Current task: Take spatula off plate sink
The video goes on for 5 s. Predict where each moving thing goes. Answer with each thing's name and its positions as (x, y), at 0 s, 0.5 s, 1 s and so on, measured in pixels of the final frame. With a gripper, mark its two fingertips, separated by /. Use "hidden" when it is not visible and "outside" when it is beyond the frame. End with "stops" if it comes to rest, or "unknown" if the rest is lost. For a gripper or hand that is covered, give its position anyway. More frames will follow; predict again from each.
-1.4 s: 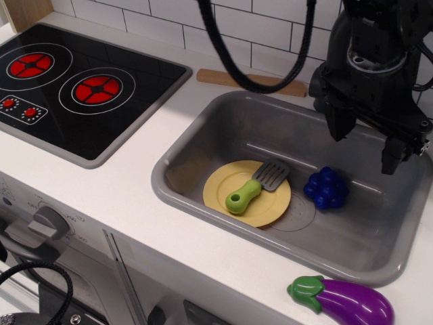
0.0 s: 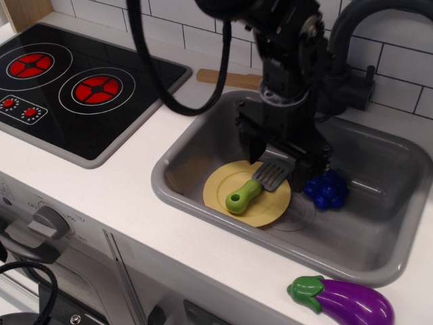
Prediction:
green-handled spatula: (258, 186) (258, 186) (258, 186) (259, 187) (263, 183) (269, 172) (297, 186) (323, 207) (330, 219) (334, 230) (329, 235)
black robot gripper: (252, 162)/(297, 191) (223, 175)/(269, 197) (223, 187)/(267, 206) (236, 193)/(267, 208) (247, 192)/(269, 205) (254, 181)/(277, 194) (283, 197)/(304, 211) (307, 216)/(332, 230) (316, 230)/(343, 236) (323, 244)/(352, 240) (320, 251)/(356, 244)

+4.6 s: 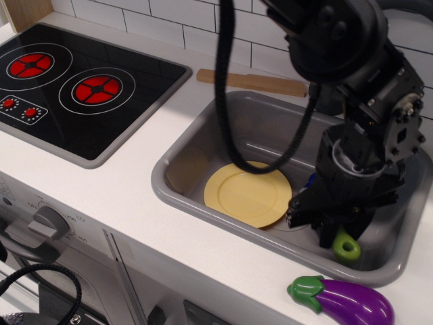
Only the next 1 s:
green-handled spatula: (335, 232) (328, 236) (321, 239)
black robot gripper: (325, 247)/(353, 240) (319, 252)/(356, 245) (313, 257)/(359, 249)

